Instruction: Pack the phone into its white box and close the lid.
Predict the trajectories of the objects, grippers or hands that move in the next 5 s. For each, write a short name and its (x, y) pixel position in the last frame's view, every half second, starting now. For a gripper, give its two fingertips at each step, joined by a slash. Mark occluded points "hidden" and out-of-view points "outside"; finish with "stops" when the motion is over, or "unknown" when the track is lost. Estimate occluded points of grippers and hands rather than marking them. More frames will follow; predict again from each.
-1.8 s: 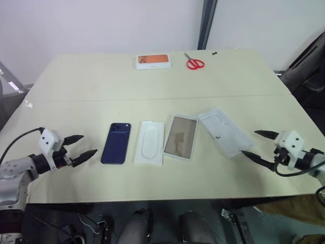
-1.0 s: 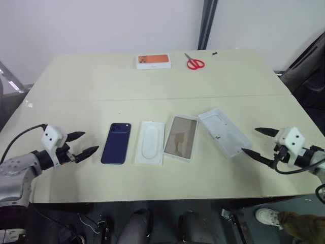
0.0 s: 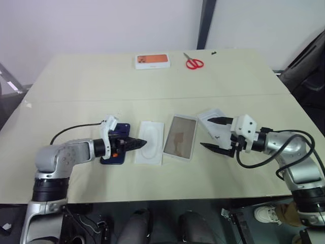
white insert tray: (150, 142) (150, 142) (152, 143) (148, 132) (150, 128) (154, 120) (159, 119) (161, 125) (163, 128) stops
white box base with brown interior: (181, 137) (181, 137) (182, 137) (183, 137) (181, 137) (172, 132) (166, 129) stops
left gripper: (144, 141)/(147, 142) (151, 140)/(152, 138) (145, 143)/(147, 142) (141, 131)/(142, 130) (141, 127)/(143, 126) (145, 120)/(147, 118) (150, 120)/(152, 118) (154, 123)/(156, 121) (155, 118)/(158, 116) (128, 111)/(137, 117) (121, 113)/(131, 121)
right gripper: (207, 120)/(200, 143) (208, 119)/(200, 141) (210, 116)/(201, 138) (186, 130)/(180, 154) (181, 146)/(177, 157) (169, 149)/(168, 154) (177, 136)/(175, 149) (191, 129)/(186, 145) (187, 120)/(182, 136) (165, 126)/(163, 130) (161, 128)/(160, 129)

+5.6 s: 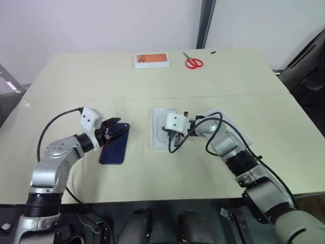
dark blue phone: (116, 143) (112, 144) (113, 145) (120, 144) (124, 143) (125, 142) (124, 141) (123, 140) (119, 136) (116, 132) (120, 129)
left gripper: (121, 118)/(130, 127) (89, 134)/(96, 137) (99, 141)/(106, 143) (111, 143)/(117, 144) (117, 142)/(121, 141) (120, 142)/(124, 141) (123, 143)/(127, 141) (125, 144)/(129, 142) (123, 140)/(127, 137) (121, 135)/(124, 132) (125, 132)/(128, 130)
right gripper: (162, 128)/(162, 129) (134, 130)/(133, 132) (130, 136)/(130, 140) (132, 138)/(131, 144) (135, 138)/(135, 143) (136, 138)/(135, 144) (135, 139)/(135, 145) (134, 139)/(134, 145) (135, 130)/(132, 141) (148, 132)/(146, 145) (161, 143)/(161, 156)

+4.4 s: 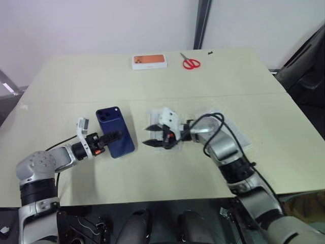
dark blue phone: (115, 132) (119, 129) (126, 128) (133, 126) (143, 127) (152, 132) (153, 134) (155, 134) (169, 135) (182, 137) (180, 136)
white insert tray: (164, 129) (162, 129) (158, 131) (155, 133) (153, 134) (153, 134) (153, 134) hidden hidden hidden hidden
white box base with brown interior: (164, 129) (162, 129) (158, 131) (155, 133) (153, 135) (153, 135) (153, 135) (156, 135) (170, 136) (182, 138) (180, 137)
white box lid with blue phone picture: (221, 132) (220, 132) (222, 132) (224, 132) (224, 133) stops
left gripper: (120, 135)/(123, 133) (123, 133)/(126, 130) (130, 131)/(133, 129) (137, 130)/(141, 127) (147, 129)/(150, 127) (151, 131)/(155, 128) (141, 130)/(144, 128) (130, 130)/(132, 129) (151, 132)/(153, 131) (170, 134)/(171, 133) (172, 136)/(173, 135)
right gripper: (144, 129)/(142, 142) (161, 143)/(161, 157) (162, 139)/(162, 154) (164, 136)/(162, 152) (170, 132)/(167, 149) (176, 130)/(173, 146) (174, 130)/(171, 143) (176, 133)/(176, 134) (187, 134)/(187, 135) (199, 135)/(199, 136) (194, 130)/(194, 131)

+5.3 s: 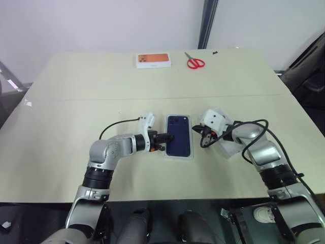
white box lid with blue phone picture: (225, 133) (225, 133) (225, 133) (225, 133) (225, 133) (223, 132) (205, 113) (181, 92) (170, 106) (163, 116) (161, 121)
left gripper: (173, 138)/(174, 137) (163, 129)/(166, 130) (155, 124)/(159, 129) (153, 125)/(158, 139) (150, 127)/(157, 148) (149, 129)/(156, 151) (147, 126)/(155, 147) (143, 120)/(153, 139) (132, 113)/(143, 130) (133, 113)/(144, 129) (140, 121)/(147, 131)
right gripper: (192, 127)/(192, 129) (198, 121)/(196, 125) (205, 119)/(201, 126) (210, 126)/(203, 138) (215, 133)/(205, 149) (215, 137)/(210, 147) (199, 121)/(197, 124) (177, 99)/(175, 100) (167, 106)/(165, 107) (161, 115)/(158, 115) (161, 120)/(158, 119)

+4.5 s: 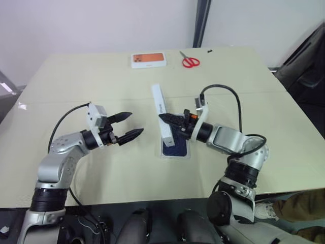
white box lid with blue phone picture: (163, 116) (161, 121) (158, 127) (165, 130) (173, 133) (174, 134) (173, 134) (174, 134) (178, 134) (180, 134) (182, 134)
left gripper: (133, 113)/(144, 129) (140, 121)/(147, 131) (147, 129)/(150, 133) (160, 130)/(161, 131) (154, 127)/(155, 129) (154, 129)/(155, 130) (162, 129)/(163, 130) (164, 130)/(165, 131) (164, 134)/(165, 136) stops
right gripper: (161, 115)/(158, 115) (161, 120)/(158, 119) (160, 125)/(157, 122) (172, 119)/(169, 117) (192, 115)/(184, 120) (192, 119)/(187, 123) (189, 124)/(189, 126) (189, 126)/(189, 127) (192, 125)/(191, 127) (193, 127)/(193, 129) (196, 130)/(195, 132)

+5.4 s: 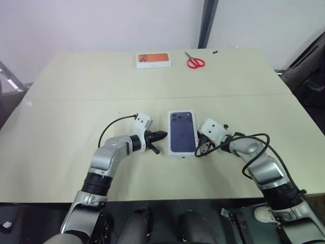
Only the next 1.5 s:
left gripper: (167, 133)/(168, 134) (166, 133)/(167, 134) (178, 119)/(179, 120) (178, 128)/(179, 129)
right gripper: (197, 132)/(197, 134) (204, 119)/(204, 120) (184, 128)/(184, 130) (187, 133)/(186, 135)

